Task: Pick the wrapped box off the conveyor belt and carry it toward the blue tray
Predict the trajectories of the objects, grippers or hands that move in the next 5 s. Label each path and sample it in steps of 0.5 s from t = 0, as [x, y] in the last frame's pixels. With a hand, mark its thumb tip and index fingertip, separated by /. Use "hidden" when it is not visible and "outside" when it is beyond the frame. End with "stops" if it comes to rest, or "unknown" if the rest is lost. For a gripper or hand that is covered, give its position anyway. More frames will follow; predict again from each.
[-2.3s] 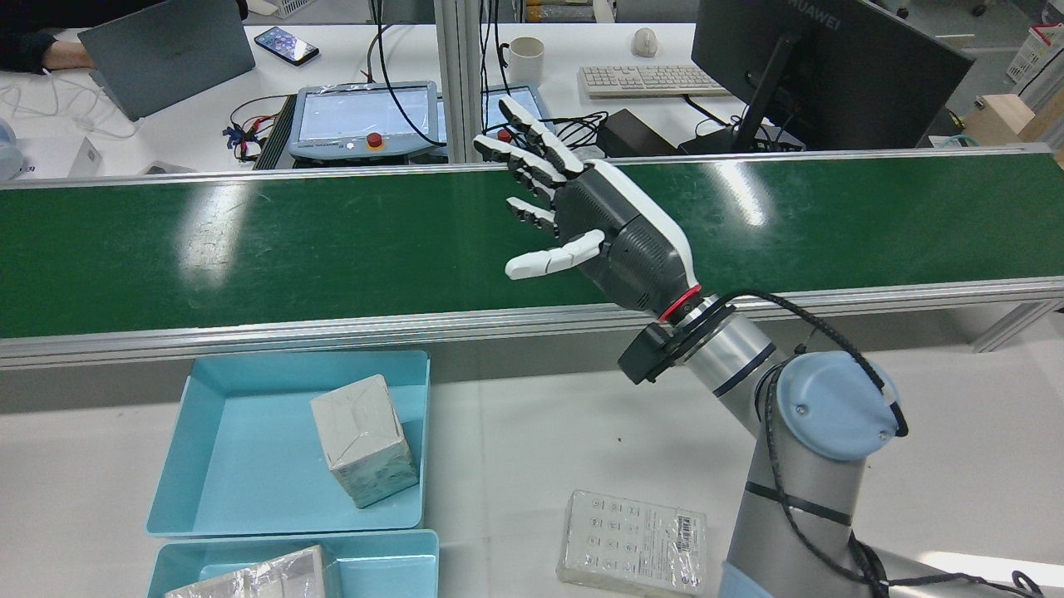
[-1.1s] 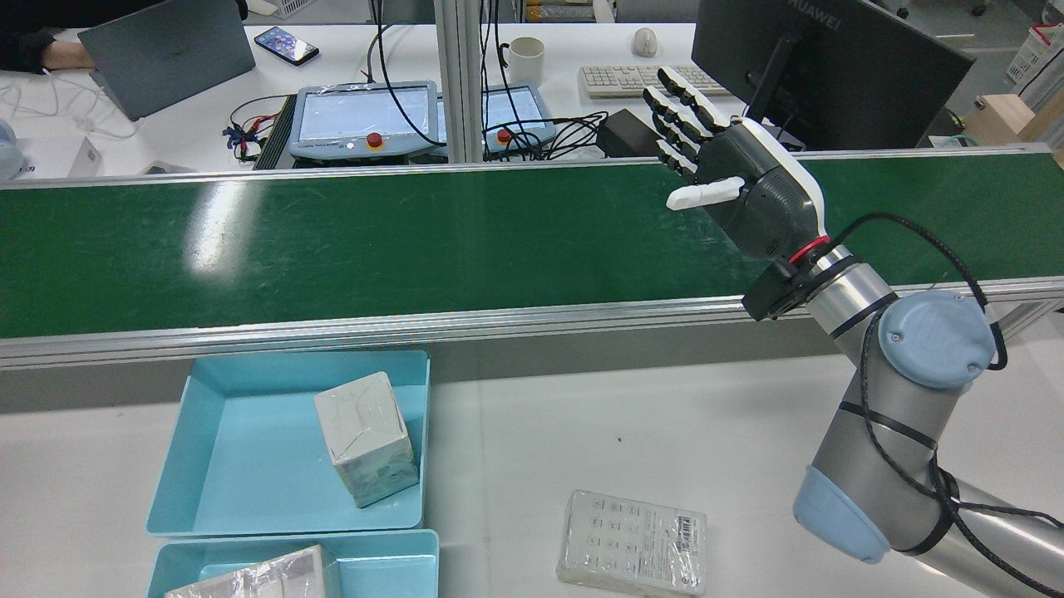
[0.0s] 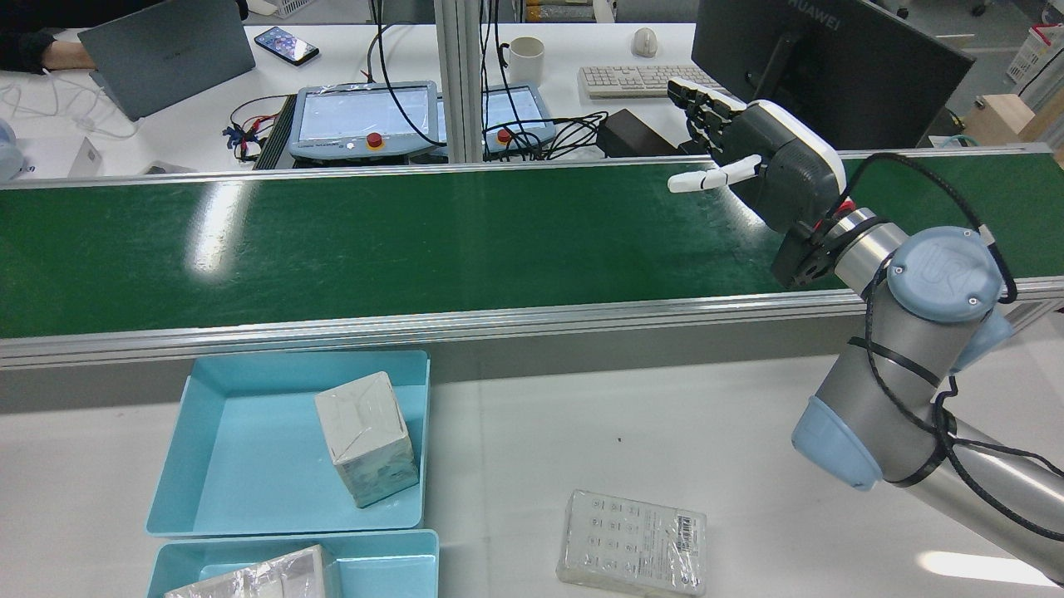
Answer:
tall white plastic-wrapped box: hidden hidden hidden [9, 210] [24, 205] [41, 199] [59, 197] [79, 196] [101, 195] [124, 193] [159, 191]
black and white robot hand: [670, 184]/[672, 81] [693, 169]/[690, 70] [717, 153]/[708, 59] [730, 149]/[718, 61] [729, 154]/[715, 73] [723, 146]/[708, 64] [704, 135]/[695, 55] [688, 134]/[681, 48] [684, 135]/[679, 44] [685, 135]/[682, 39] [689, 135]/[685, 37]

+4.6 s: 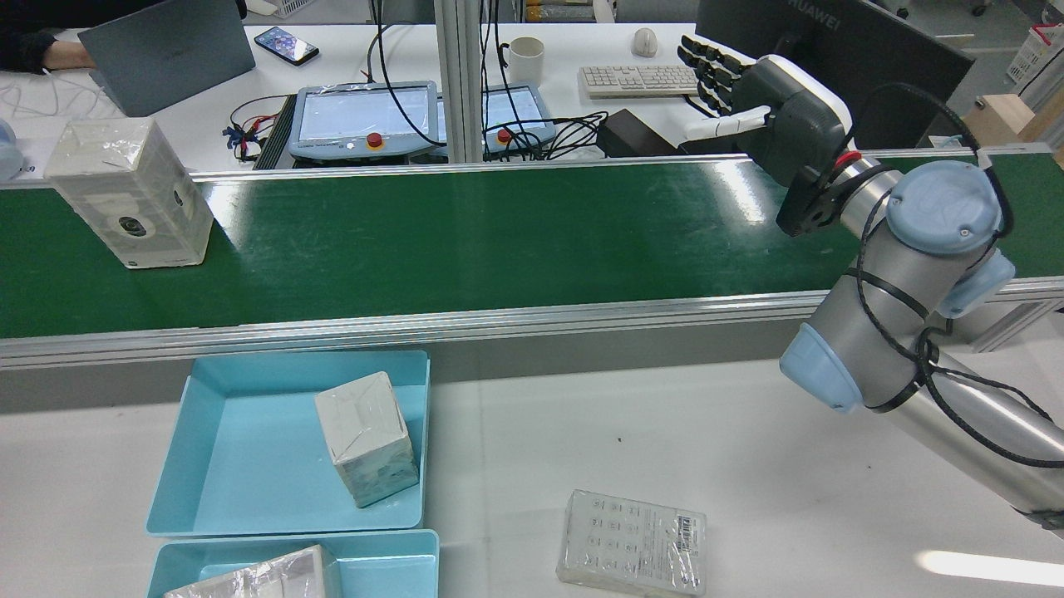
tall white plastic-wrapped box: [130, 193] [168, 191] [184, 191] [220, 189] [240, 189] [276, 188] [302, 186] [325, 184] [346, 184] [374, 183] [403, 182]
black and white robot hand: [685, 135]/[683, 38] [690, 135]/[685, 37] [691, 138]/[686, 42] [685, 151]/[678, 58] [680, 155]/[673, 63] [675, 160]/[668, 69] [671, 168]/[663, 75] [668, 173]/[659, 80] [663, 178]/[655, 85] [654, 188]/[646, 95] [650, 188]/[642, 96]

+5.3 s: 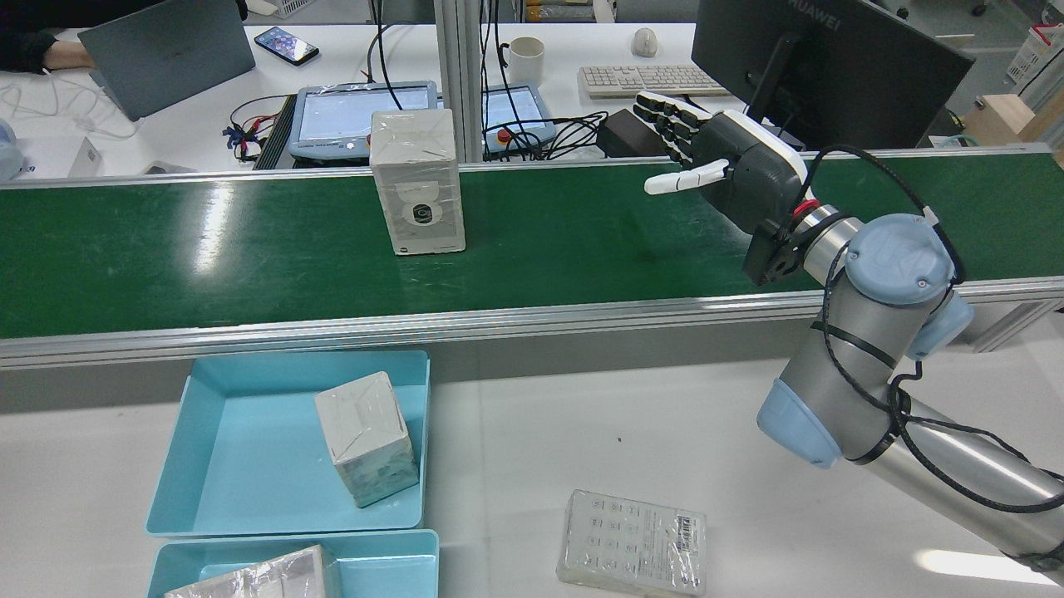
tall white plastic-wrapped box: [417, 181] [444, 180] [468, 179] [500, 178] [527, 177] [552, 176] [578, 175] [584, 176] [588, 178] [579, 186] [491, 237]
black and white robot hand: [647, 186]/[638, 95] [644, 189]/[635, 97] [639, 191]/[631, 102] [630, 192]/[622, 104] [618, 196]/[611, 109] [607, 200]/[600, 114] [595, 204]/[590, 119] [592, 193]/[586, 117] [590, 180]/[584, 115] [575, 177]/[570, 118] [482, 228]/[482, 155]

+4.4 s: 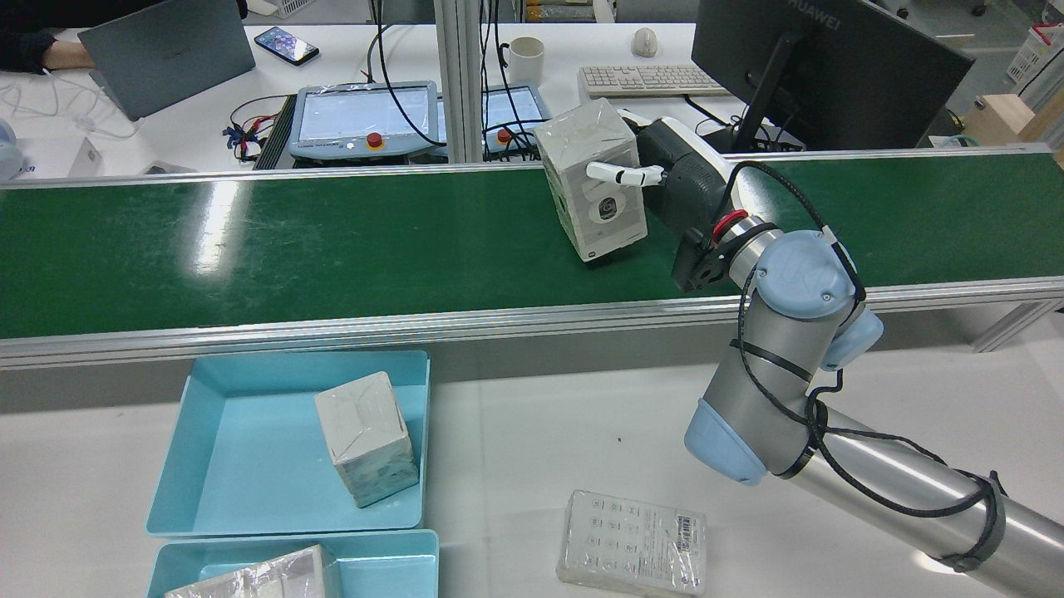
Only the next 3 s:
tall white plastic-wrapped box: [592, 179] [503, 230] [415, 281] [359, 326] [320, 364] [270, 393] [224, 419]
black and white robot hand: [588, 169]/[582, 113] [495, 221]/[495, 150] [401, 272]/[407, 187] [335, 339]/[357, 233] [296, 399]/[336, 259] [292, 411]/[343, 215] [288, 422]/[349, 174]

